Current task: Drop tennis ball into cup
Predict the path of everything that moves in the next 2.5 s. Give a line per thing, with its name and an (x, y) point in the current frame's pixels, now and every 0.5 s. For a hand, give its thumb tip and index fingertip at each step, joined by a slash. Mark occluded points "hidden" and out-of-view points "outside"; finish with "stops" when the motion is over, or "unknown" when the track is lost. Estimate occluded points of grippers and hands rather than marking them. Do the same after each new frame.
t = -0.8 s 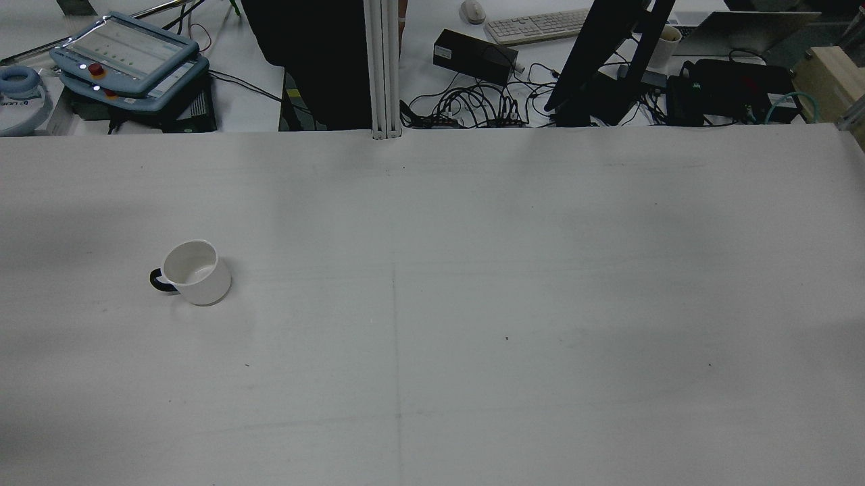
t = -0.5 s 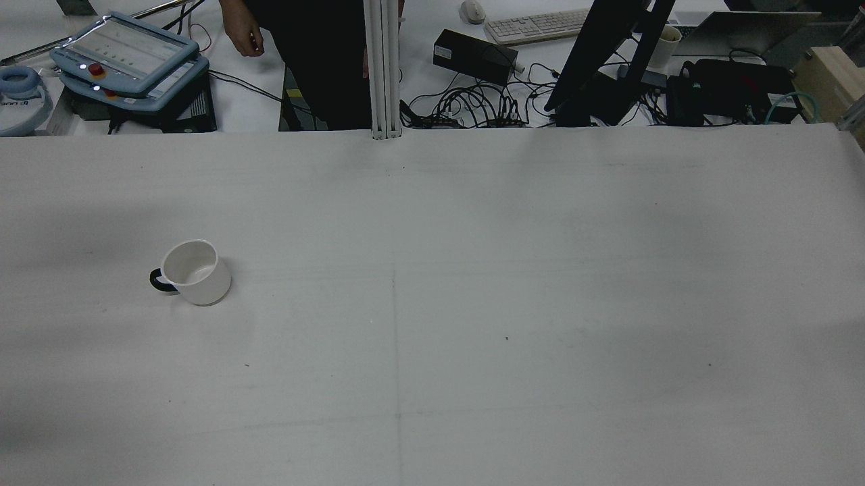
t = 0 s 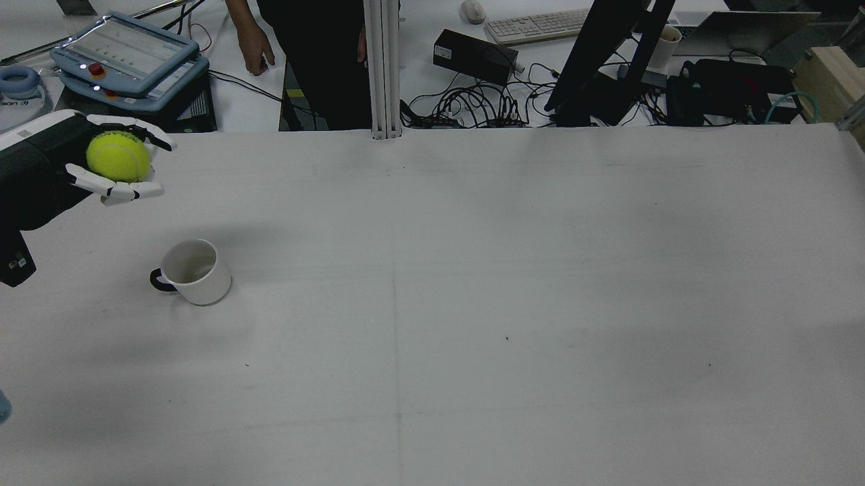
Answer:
yellow tennis ball: (118, 158) (151, 188) (161, 194) (182, 237) (197, 273) (197, 270)
black and white robot hand: (162, 189)/(173, 147) (191, 217)/(204, 177) (193, 206)/(200, 140) (193, 200)/(192, 119) (170, 180)/(164, 96) (150, 159)/(142, 74)

